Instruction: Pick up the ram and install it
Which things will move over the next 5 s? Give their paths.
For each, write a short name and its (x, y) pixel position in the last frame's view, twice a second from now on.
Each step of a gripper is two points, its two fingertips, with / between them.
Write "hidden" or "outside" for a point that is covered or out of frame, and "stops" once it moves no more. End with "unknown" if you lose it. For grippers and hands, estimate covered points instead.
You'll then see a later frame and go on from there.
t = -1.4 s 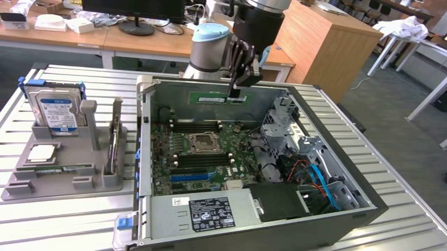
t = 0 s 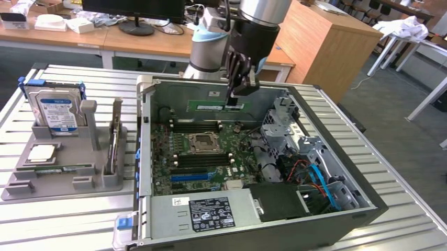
green RAM stick: (219, 107) (218, 109) (217, 111) (216, 113) (216, 115) (216, 117) stops
black robot gripper: (231, 106)/(230, 103) (231, 108)/(230, 105) (230, 110)/(229, 108) (229, 113)/(229, 110) (229, 114)/(228, 112) (228, 117)/(228, 114) stops

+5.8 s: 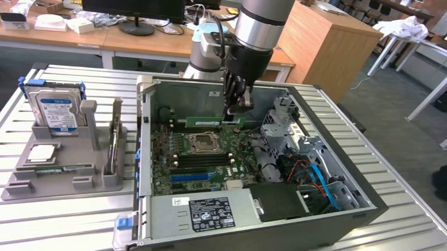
green RAM stick: (216, 122) (215, 125) (215, 127) (215, 128) (215, 129) stops
black robot gripper: (228, 121)/(228, 119) (228, 124)/(227, 121) (228, 126)/(227, 123) (227, 127)/(227, 124) (227, 128)/(226, 125) (227, 129)/(226, 126) stops

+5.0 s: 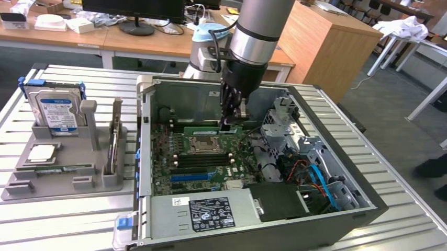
green RAM stick: (212, 131) (212, 133) (211, 134) (211, 136) (211, 138) (210, 140) (210, 142) (209, 143) (208, 145) stops
black robot gripper: (225, 131)/(224, 128) (225, 132)/(224, 129) (224, 134)/(223, 131) (224, 135)/(223, 132) (223, 137)/(222, 134) (223, 139)/(222, 136) (222, 141)/(221, 138) (221, 143)/(221, 140) (221, 144)/(220, 142) stops

